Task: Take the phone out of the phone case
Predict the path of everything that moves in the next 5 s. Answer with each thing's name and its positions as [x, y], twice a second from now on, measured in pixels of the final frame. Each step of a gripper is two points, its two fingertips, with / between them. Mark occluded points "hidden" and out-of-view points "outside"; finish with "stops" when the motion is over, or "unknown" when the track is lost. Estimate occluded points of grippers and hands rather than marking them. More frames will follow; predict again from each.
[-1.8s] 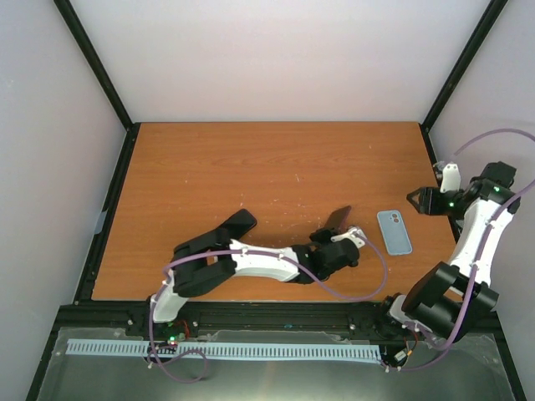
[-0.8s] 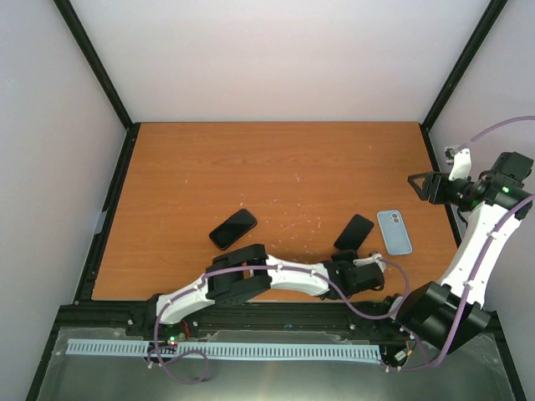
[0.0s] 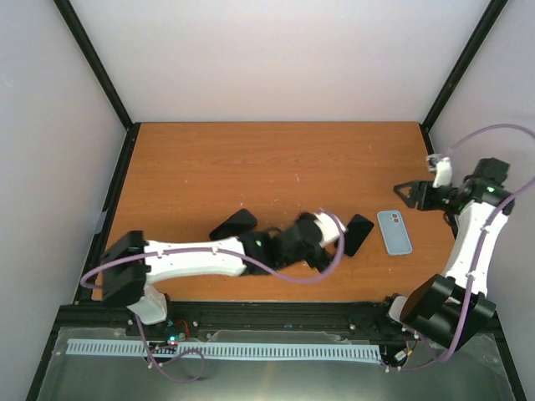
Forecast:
purple-edged phone in black case: [232, 229] [232, 229] [232, 229] [247, 242] [262, 254] [265, 257] [256, 254] [246, 251] [239, 248] [250, 247] [281, 245]
robot's left gripper: [319, 221]/[341, 250] [223, 211]/[252, 219] [213, 221]/[240, 223] [231, 224]/[257, 226] [248, 240]/[275, 244] [273, 267]/[287, 274] [286, 260]/[301, 270] [237, 222]/[262, 228] [218, 251]/[247, 252] [241, 260]/[266, 264] [292, 238]/[315, 246]
robot's right gripper: [395, 189]/[409, 189] [353, 209]/[366, 205] stops

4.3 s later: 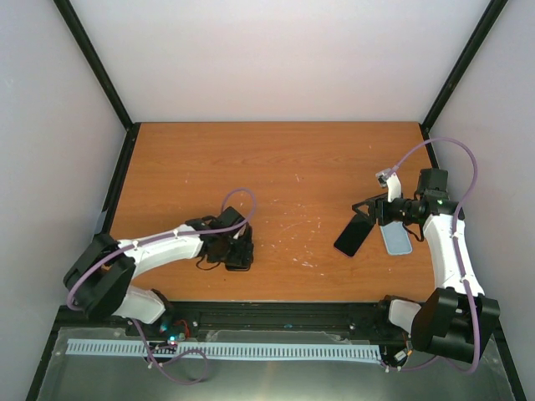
purple-edged phone in black case: [239, 248] [270, 245] [302, 243] [307, 242] [291, 239] [279, 239] [278, 242] [278, 243] [279, 244] [291, 232] [298, 234]
robot's left gripper: [227, 259]/[253, 261] [289, 245]/[311, 251] [270, 242]/[293, 250] [262, 247]/[284, 254] [248, 238]/[272, 243] [217, 223]/[246, 221] [206, 222]/[237, 219] [205, 222]/[236, 218] [206, 222]/[237, 218] [219, 219]/[246, 214] [252, 217]/[271, 212]
robot's right gripper: [353, 207]/[366, 203] [354, 208]/[367, 203] [344, 220]/[349, 217] [329, 244]/[330, 243] [305, 222]/[307, 221] [278, 225]/[292, 210] [276, 252]/[292, 230] [274, 258]/[289, 234] [283, 260]/[297, 240] [294, 240]/[309, 224] [299, 242]/[314, 226]

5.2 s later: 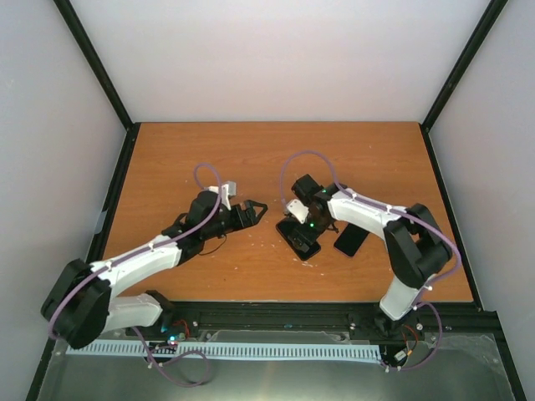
purple-edged phone in black case: [298, 239] [298, 239] [297, 239] [298, 238] [304, 236] [305, 234] [303, 230] [293, 219] [284, 222] [279, 227] [278, 229]
robot's left gripper: [247, 214]/[266, 207] [235, 217]/[255, 209] [233, 218]/[254, 209] [232, 220]/[254, 211] [257, 220]/[274, 213] [279, 223]/[288, 218] [289, 220]/[290, 219] [276, 210]/[278, 210] [263, 207]/[263, 209] [260, 211]/[259, 213] [259, 210]/[258, 213]
robot's right gripper: [296, 247]/[315, 227] [290, 249]/[306, 232] [289, 250]/[308, 230] [292, 245]/[306, 231] [299, 240]/[314, 225] [297, 240]/[312, 225] [297, 238]/[312, 223] [304, 231]/[323, 211] [313, 231]/[317, 217] [308, 249]/[306, 237] [302, 255]/[301, 249]

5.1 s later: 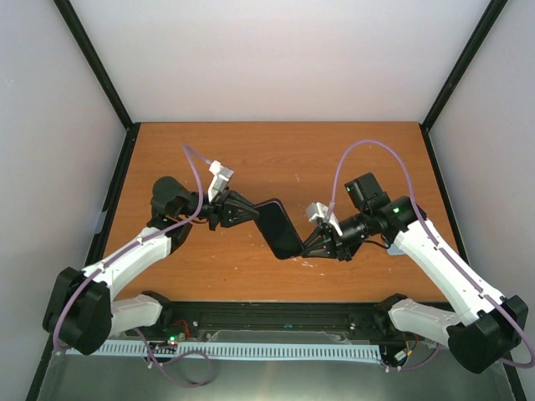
purple-edged phone in black case: [278, 229] [275, 234] [274, 232] [275, 226] [275, 221] [273, 212] [272, 216] [273, 219] [276, 223] stops
robot's left gripper: [259, 211]/[258, 213] [259, 212]/[258, 214] [265, 211]/[264, 213] [266, 195]/[265, 196] [264, 198]/[263, 200] [261, 191]/[261, 192] [260, 195]/[261, 197] [261, 196]/[261, 198] [268, 198]/[269, 207] [273, 211]/[273, 216] [274, 212]/[274, 214]
robot's right gripper: [302, 254]/[301, 250] [298, 264]/[296, 260] [294, 270]/[293, 266] [293, 246]/[294, 244] [296, 231]/[303, 209] [294, 251]/[294, 231] [291, 222]/[295, 204] [281, 218]/[281, 213] [285, 223]/[285, 220] [284, 227]/[285, 225] [284, 226]/[284, 216]

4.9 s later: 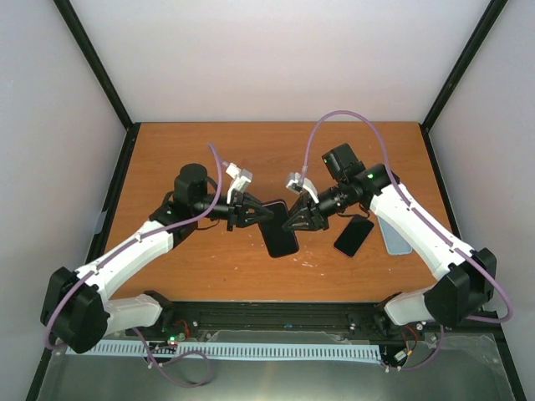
purple-edged phone in black case: [277, 229] [275, 212] [274, 203] [275, 203] [275, 204] [274, 204] [274, 205] [273, 202] [271, 201] [264, 230] [269, 228]
robot's left gripper: [273, 214]/[273, 215] [264, 195]/[264, 196] [259, 188]/[258, 189] [261, 189]/[260, 190] [261, 189]/[260, 191] [260, 189]/[260, 191] [260, 190]/[259, 191] [259, 189]/[258, 191] [257, 189]/[256, 190] [251, 214]/[249, 216] [255, 210]/[253, 212]
robot's right gripper: [284, 228]/[284, 222] [307, 197]/[310, 187] [308, 213]/[307, 207] [310, 216]/[308, 212] [310, 217]/[308, 212] [307, 218]/[305, 213] [307, 221]/[303, 216] [304, 219]/[303, 217] [302, 216]/[301, 215] [300, 210]/[299, 210] [311, 227]/[306, 214]

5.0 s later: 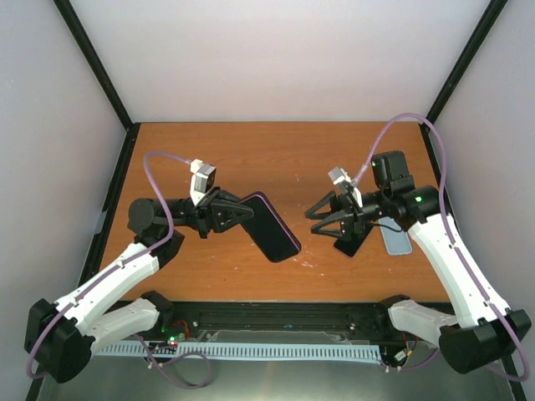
purple-edged phone in black case: [269, 227] [271, 225] [271, 223] [269, 221] [268, 221] [273, 218] [280, 215] [284, 214] [306, 219] [309, 223] [310, 220]
robot's left gripper: [255, 209]/[254, 211] [258, 207]/[257, 209] [259, 205]/[258, 207] [258, 205]/[257, 207] [259, 202]/[258, 204] [261, 201]/[261, 202] [273, 199]/[272, 201] [280, 190]/[286, 198] [272, 216]/[295, 220] [295, 230]/[319, 242] [298, 224]/[320, 233]
robot's right gripper: [311, 229]/[306, 215] [302, 241]/[296, 228] [305, 244]/[298, 230] [299, 238]/[295, 228] [294, 235]/[292, 226] [285, 233]/[283, 225] [283, 227]/[283, 224] [288, 220]/[288, 219] [310, 224]/[312, 223] stops

